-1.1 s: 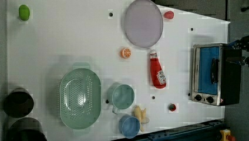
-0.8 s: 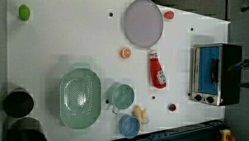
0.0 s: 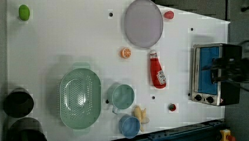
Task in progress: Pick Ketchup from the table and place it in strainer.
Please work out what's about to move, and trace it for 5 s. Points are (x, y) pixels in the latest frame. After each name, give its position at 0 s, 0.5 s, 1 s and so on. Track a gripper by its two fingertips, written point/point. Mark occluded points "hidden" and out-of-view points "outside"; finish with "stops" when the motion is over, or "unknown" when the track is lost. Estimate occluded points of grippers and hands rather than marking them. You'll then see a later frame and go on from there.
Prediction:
red ketchup bottle: (157, 71) (157, 71) (157, 71) (160, 69) (163, 68) (165, 66) (161, 66) (158, 65) (105, 90) (80, 96) (77, 98)
robot gripper: (202, 69)/(212, 80) (174, 80)/(181, 79) (167, 72)/(171, 72) (163, 73)/(167, 73) (160, 75)/(165, 74) (156, 76)/(161, 76) (149, 78)/(155, 79) (142, 80)/(148, 82) (88, 104)/(95, 105) (83, 102)/(87, 103) (140, 81)/(149, 89)

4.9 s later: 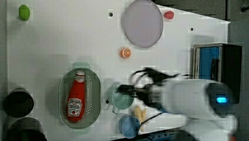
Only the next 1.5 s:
robot gripper: (118, 89)/(127, 93) (207, 58)/(218, 77) (236, 64)/(243, 84) (225, 69)/(233, 88)

